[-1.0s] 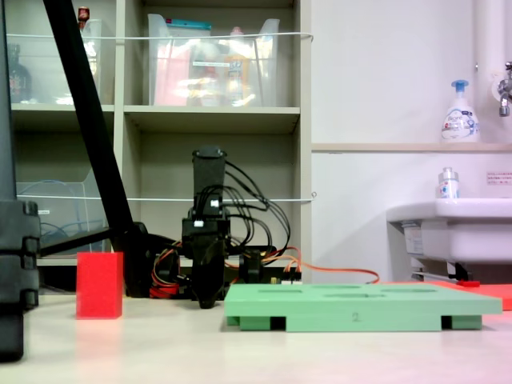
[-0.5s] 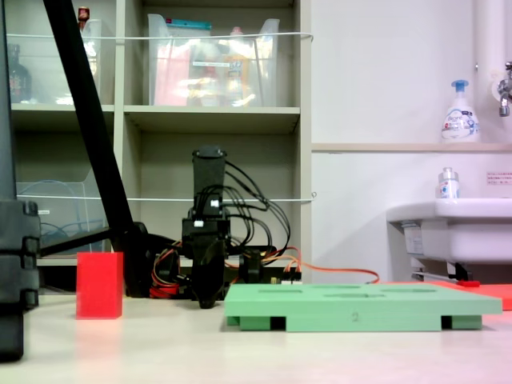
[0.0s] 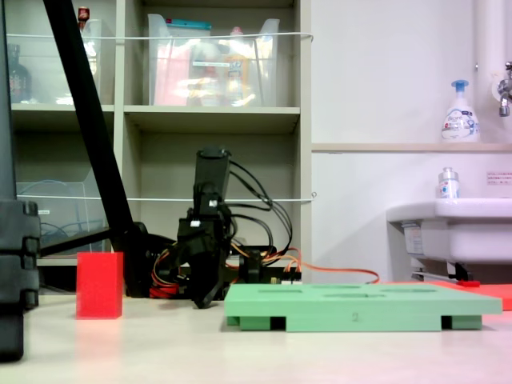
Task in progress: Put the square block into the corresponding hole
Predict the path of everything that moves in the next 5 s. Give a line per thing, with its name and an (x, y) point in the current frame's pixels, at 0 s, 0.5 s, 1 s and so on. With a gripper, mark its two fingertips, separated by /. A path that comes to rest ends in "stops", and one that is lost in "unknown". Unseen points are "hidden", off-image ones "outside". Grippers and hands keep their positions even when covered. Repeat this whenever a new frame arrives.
red square block: (99, 286) (99, 286) (99, 286) (99, 286) (101, 286) (102, 286) (105, 283) (119, 264) (183, 214) (252, 235) (274, 255)
gripper: (201, 342)/(206, 320) (184, 321)/(195, 311) (173, 259)/(179, 245) (155, 231)/(160, 223) (150, 252)/(153, 262) (148, 268)/(149, 279) (146, 277)/(144, 286) (151, 255)/(150, 259) (188, 224)/(210, 221) (229, 239)/(267, 240) (243, 252)/(283, 255)

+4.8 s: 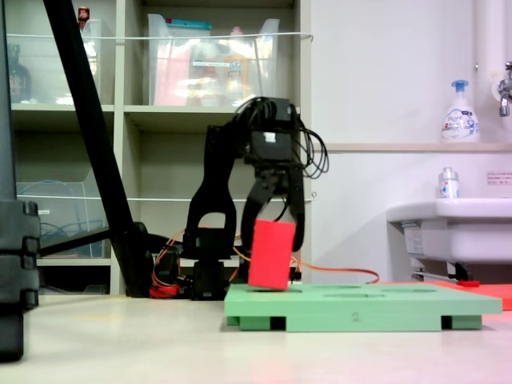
red square block: (272, 254) (278, 255) (284, 257) (285, 253) (285, 253) (284, 267) (282, 282) stops
gripper: (237, 251)/(276, 254) (245, 256)/(286, 260) (248, 257)/(289, 260) (249, 252)/(290, 255) (246, 250)/(287, 253) (246, 259)/(286, 264) (243, 269)/(285, 277) (217, 211)/(274, 204) (202, 188)/(221, 163) (206, 312)/(217, 292) (209, 342)/(215, 319)

